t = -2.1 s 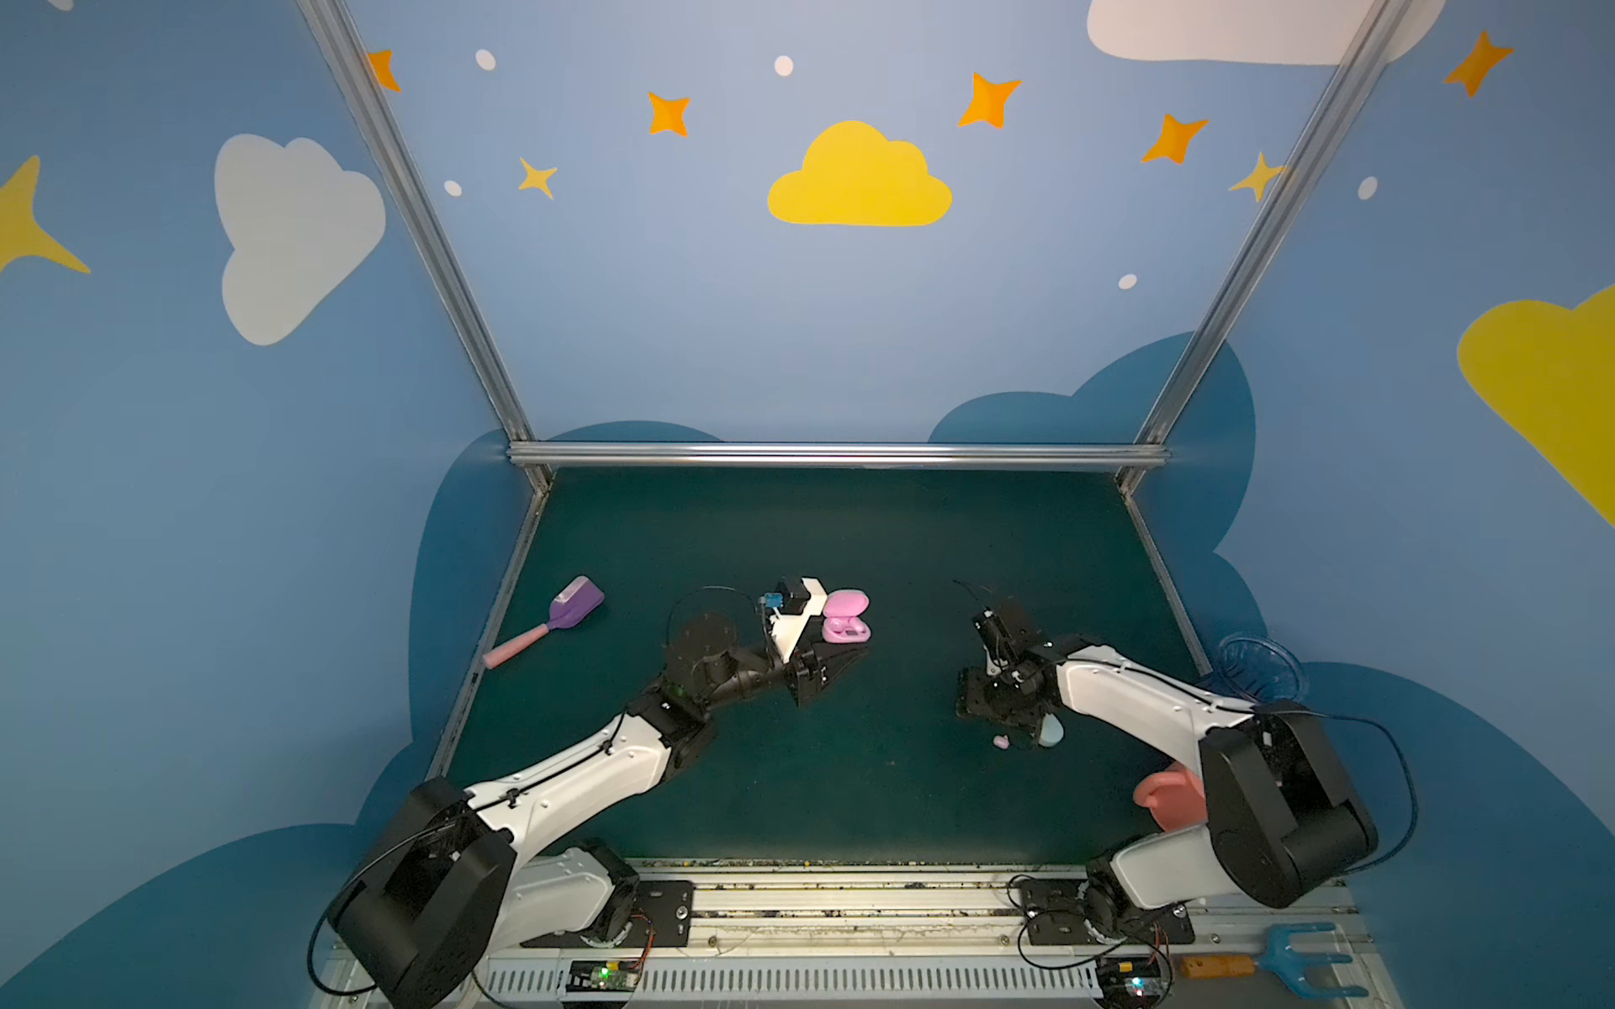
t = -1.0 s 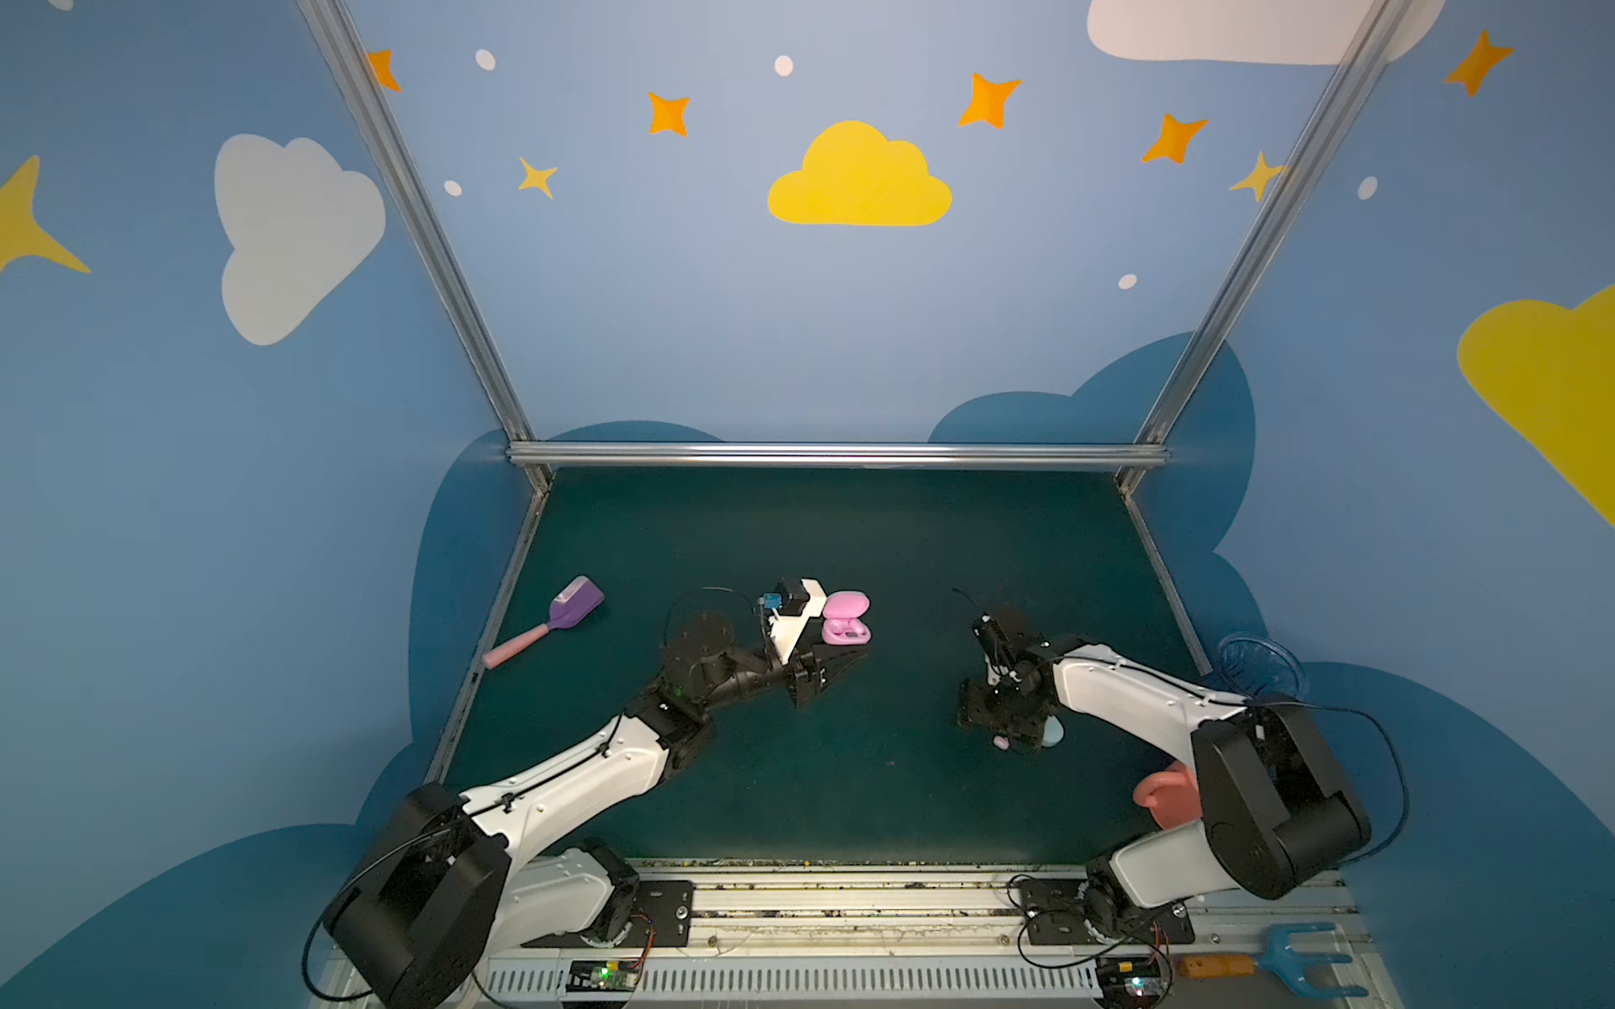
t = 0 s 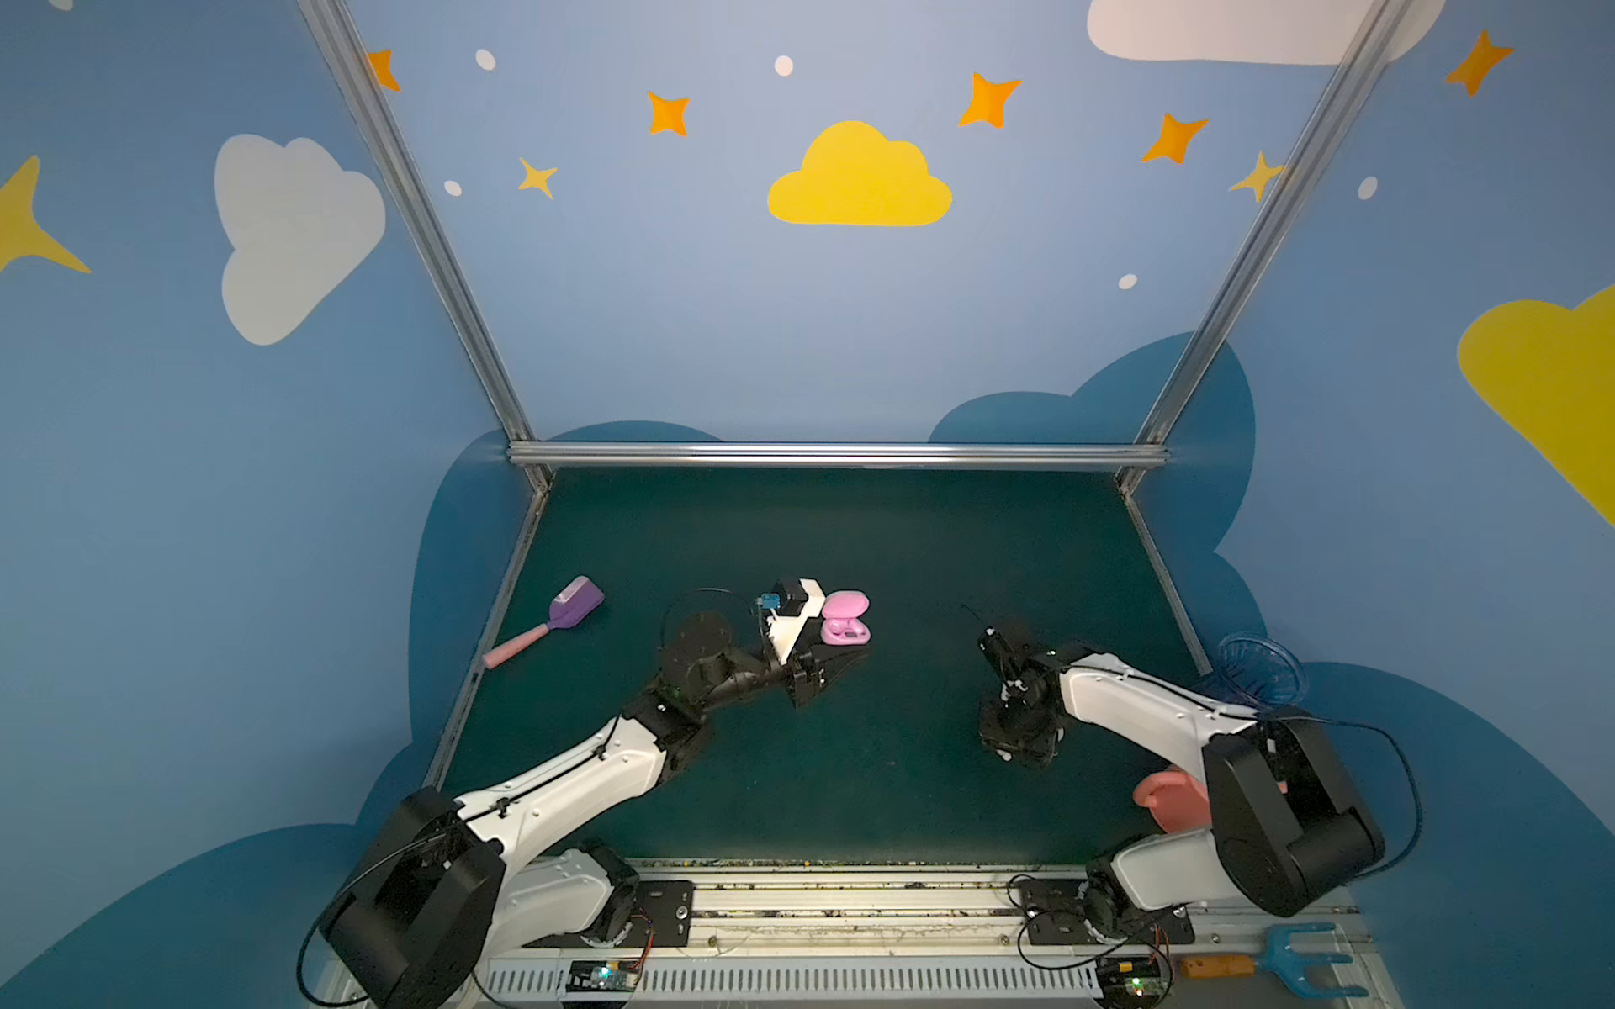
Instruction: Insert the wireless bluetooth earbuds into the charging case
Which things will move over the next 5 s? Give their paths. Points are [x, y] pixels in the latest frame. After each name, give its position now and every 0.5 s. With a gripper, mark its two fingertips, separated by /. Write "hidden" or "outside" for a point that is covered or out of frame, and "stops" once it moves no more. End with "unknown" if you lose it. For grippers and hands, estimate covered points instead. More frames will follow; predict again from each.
pink charging case: [845, 618] [847, 619] [862, 621] [891, 623] [921, 615] [921, 618] [920, 616] [919, 618] [917, 618] [914, 620] [907, 633]
small pink earbud: [1004, 752] [1000, 745] [986, 702] [964, 623] [921, 615] hidden hidden hidden [908, 631] [906, 633] hidden
left gripper: [850, 633]/[858, 653] [852, 634]/[860, 654] [867, 636]/[874, 657] [896, 638]/[901, 661] [926, 633]/[934, 653] [926, 633]/[934, 656] [925, 633]/[933, 654] [924, 633]/[932, 656] [922, 633]/[929, 656] stops
right gripper: [992, 752]/[992, 732] [995, 747]/[995, 733] [985, 706]/[985, 693] [966, 628]/[966, 615] [921, 618]/[921, 605] [903, 623]/[903, 610] [901, 621]/[901, 609] [901, 623]/[901, 610] [921, 613]/[921, 598] [918, 590]/[918, 575] [910, 626]/[908, 610]

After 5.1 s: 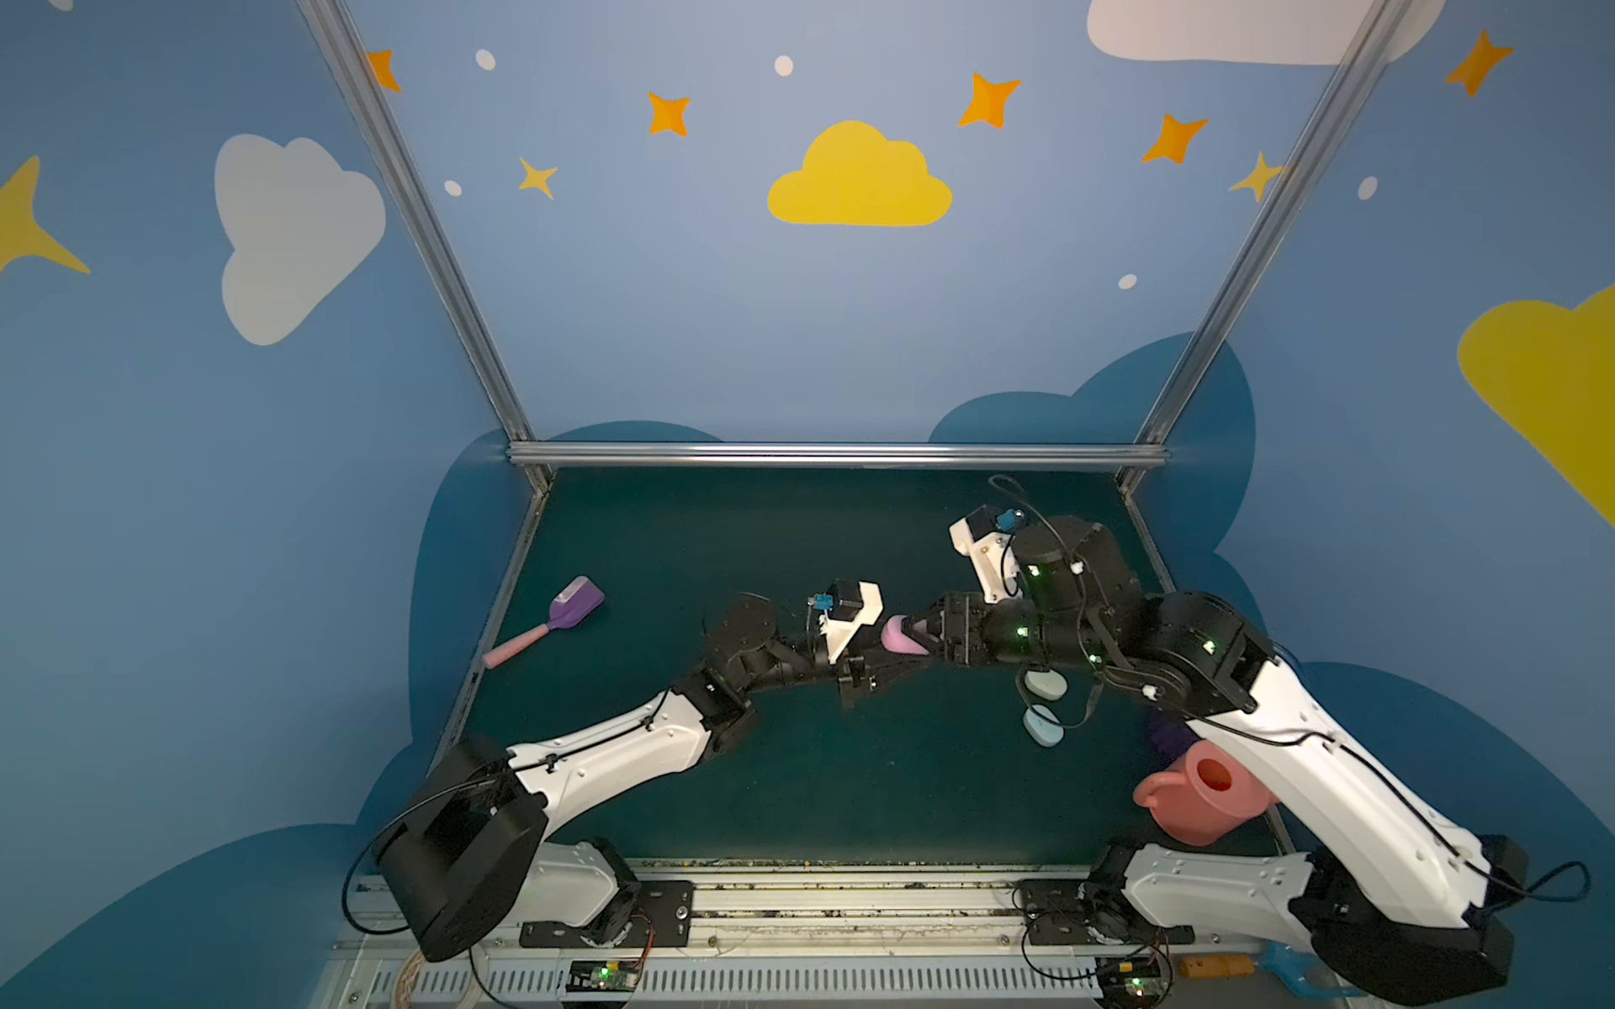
pink charging case: [906, 636] [906, 643] [905, 649] [912, 662] [946, 703] [954, 732] stops
left gripper: [913, 641]/[918, 663] [911, 646]/[918, 669] [907, 648]/[921, 677] [892, 659]/[915, 692] [851, 699]/[873, 710] [817, 678]/[834, 679] [776, 653]/[791, 647] [706, 621]/[720, 613] [662, 619]/[675, 611] stops
right gripper: [908, 636]/[906, 621] [904, 648]/[899, 625] [899, 659]/[894, 631] [908, 672]/[903, 645] [938, 716]/[936, 688] [942, 744]/[942, 712] [936, 732]/[936, 694] [970, 672]/[973, 636] [1011, 649]/[1017, 616] stops

